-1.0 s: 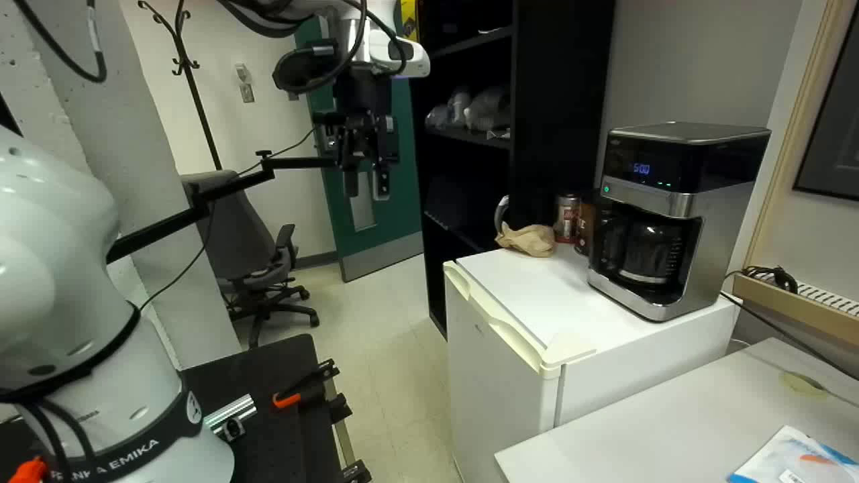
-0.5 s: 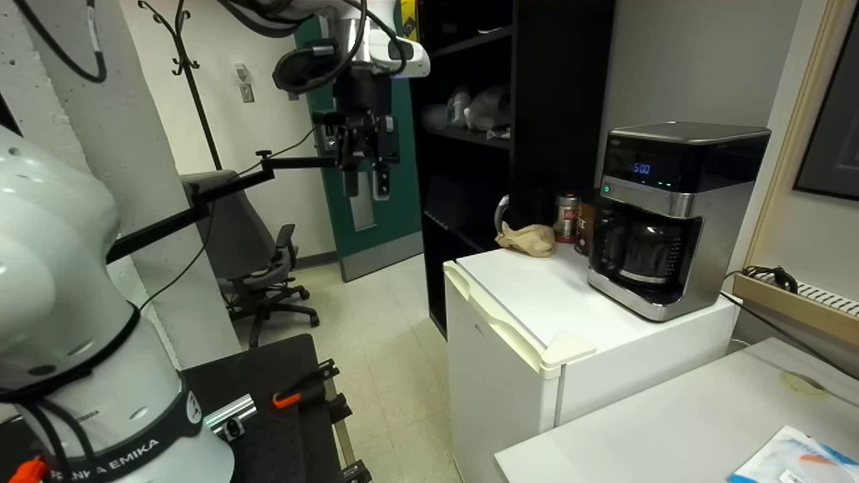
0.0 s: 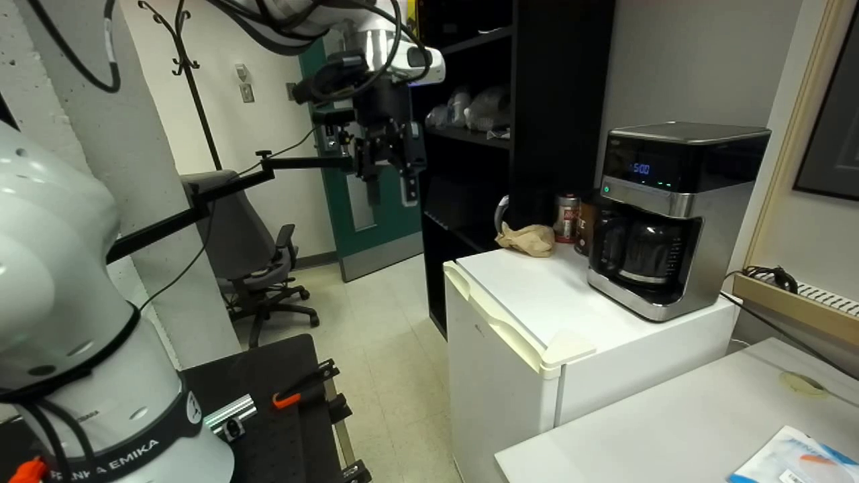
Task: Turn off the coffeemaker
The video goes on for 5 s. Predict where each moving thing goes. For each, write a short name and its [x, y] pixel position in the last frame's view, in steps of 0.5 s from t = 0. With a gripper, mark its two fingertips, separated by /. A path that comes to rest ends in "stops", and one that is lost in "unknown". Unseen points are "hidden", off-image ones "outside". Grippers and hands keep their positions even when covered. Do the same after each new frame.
gripper: [411, 205]/[379, 206] [482, 220]/[437, 225] [530, 225]/[495, 234] [544, 212]/[540, 214] [564, 194]/[564, 195] [587, 186]/[587, 186] [594, 191]/[593, 192] [597, 191]/[597, 192] [598, 190]/[597, 190] [603, 190]/[603, 190] [606, 191]/[605, 191]

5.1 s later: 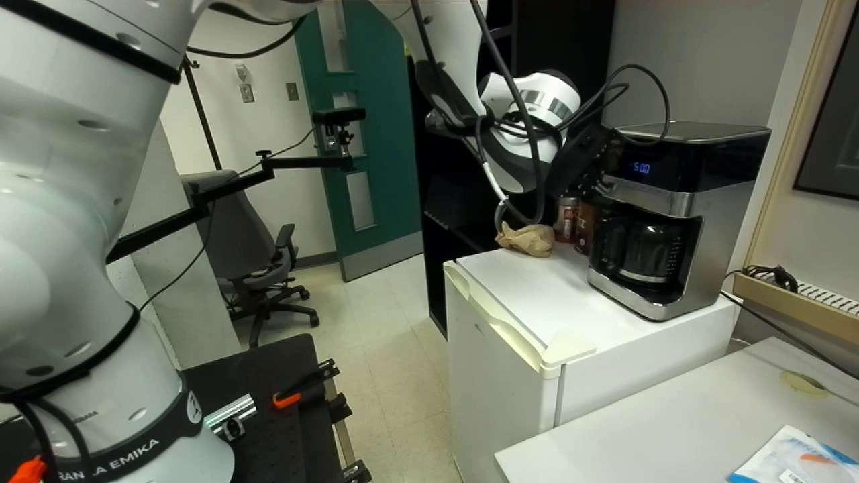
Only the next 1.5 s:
gripper: [606, 191]/[605, 191] [605, 192]/[604, 192] [599, 193]/[598, 193] [577, 202]/[577, 202]

